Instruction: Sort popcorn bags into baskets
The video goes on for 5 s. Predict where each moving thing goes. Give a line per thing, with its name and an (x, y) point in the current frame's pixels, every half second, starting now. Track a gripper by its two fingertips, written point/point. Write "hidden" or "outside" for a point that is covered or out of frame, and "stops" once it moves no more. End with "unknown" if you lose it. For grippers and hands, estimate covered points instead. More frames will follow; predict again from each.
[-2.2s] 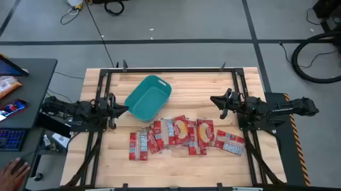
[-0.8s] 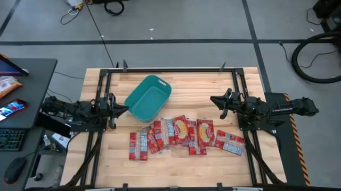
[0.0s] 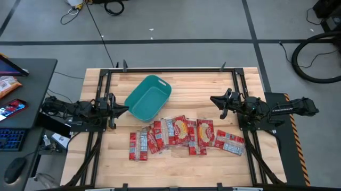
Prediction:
robot's right gripper: (210, 98)/(210, 97) (210, 98)/(210, 97) (210, 98)/(210, 97) (210, 98)/(210, 97) (213, 93)/(213, 92) (210, 97)/(210, 96) (188, 100)/(189, 99) (178, 110)/(178, 108) (173, 120)/(174, 118) (171, 127)/(171, 125) (179, 129)/(180, 123)

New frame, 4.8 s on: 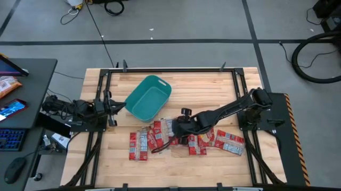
red popcorn bag: (180, 130) (180, 130) (180, 130) (179, 129) (178, 128) (179, 127) (176, 120) (166, 102) (153, 98) (151, 101) (150, 104)
red popcorn bag: (165, 133) (165, 133) (165, 133) (164, 132) (164, 132) (163, 124) stops
robot's right gripper: (177, 127)/(177, 124) (178, 139)/(178, 132) (183, 146)/(181, 138) (187, 144)/(184, 136) (184, 139)/(184, 137) (183, 130)/(183, 130) (179, 115)/(179, 115) (168, 95)/(168, 95) (160, 90)/(160, 90) (146, 101)/(148, 99) (156, 113)/(157, 109)

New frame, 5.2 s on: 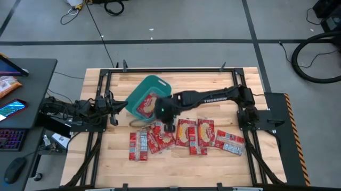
robot's right gripper: (162, 122)/(161, 118) (182, 129)/(183, 123) (198, 136)/(200, 129) (211, 138)/(214, 132) (214, 139)/(218, 133) (217, 136)/(220, 130) (221, 138)/(226, 133) (222, 140)/(229, 136) (222, 139)/(228, 136) (216, 140)/(221, 136) (227, 144)/(231, 139)

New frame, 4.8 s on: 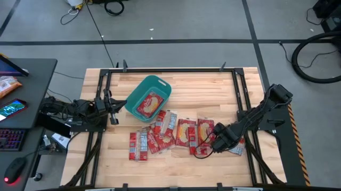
red popcorn bag: (230, 143) (230, 143) (226, 139) (211, 131) (179, 113) (157, 101) (152, 102) stops
robot's right gripper: (225, 141)/(230, 136) (228, 143)/(230, 140) (228, 141)/(228, 141) (215, 132)/(215, 132) (178, 111)/(178, 111) (156, 96)/(156, 96) (154, 99)/(155, 95) (157, 117)/(158, 112) (175, 132)/(177, 124) (179, 141)/(180, 132) (184, 146)/(186, 137)

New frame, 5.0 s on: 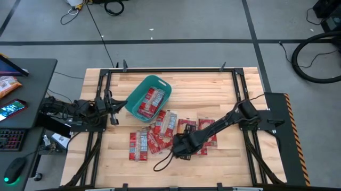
red popcorn bag: (198, 141) (198, 141) (198, 141) (198, 141) (200, 140) (200, 138) (187, 128) (166, 112) (154, 103) stops
red popcorn bag: (208, 133) (208, 133) (208, 133) (208, 133) (210, 132) (211, 129) (210, 121) (209, 114) stops
robot's left gripper: (127, 101)/(127, 102) (127, 100)/(127, 101) (127, 100)/(127, 101) (126, 100)/(127, 101) (126, 100)/(127, 101) (126, 100)/(127, 101) (127, 100)/(127, 101) (129, 103)/(129, 104) (128, 116)/(128, 116) stops
robot's right gripper: (184, 146)/(186, 137) (186, 142)/(189, 134) (191, 143)/(198, 137) (187, 144)/(195, 138) (192, 145)/(198, 140) (195, 143)/(196, 142) (189, 132)/(189, 132) (168, 119)/(168, 119) (156, 104)/(156, 104) (153, 100)/(153, 99) (156, 97)/(153, 93)

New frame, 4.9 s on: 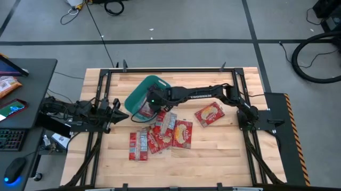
red popcorn bag: (209, 115) (209, 115) (209, 115) (209, 115) (209, 115) (209, 115) (209, 114) (209, 114) (207, 114) (199, 115) (188, 114)
robot's left gripper: (129, 116)/(128, 116) (129, 112)/(129, 113) (129, 105)/(129, 105) (127, 103)/(128, 104) (127, 103)/(127, 103) (128, 103)/(128, 104) stops
robot's right gripper: (156, 98)/(154, 94) (153, 111)/(151, 105) (166, 124)/(165, 118) (191, 126)/(191, 119) (208, 123)/(209, 116) (215, 122)/(214, 117) (216, 121)/(215, 116) (216, 122)/(215, 117) (213, 120)/(213, 120) (204, 119)/(204, 119) (193, 114)/(193, 114)

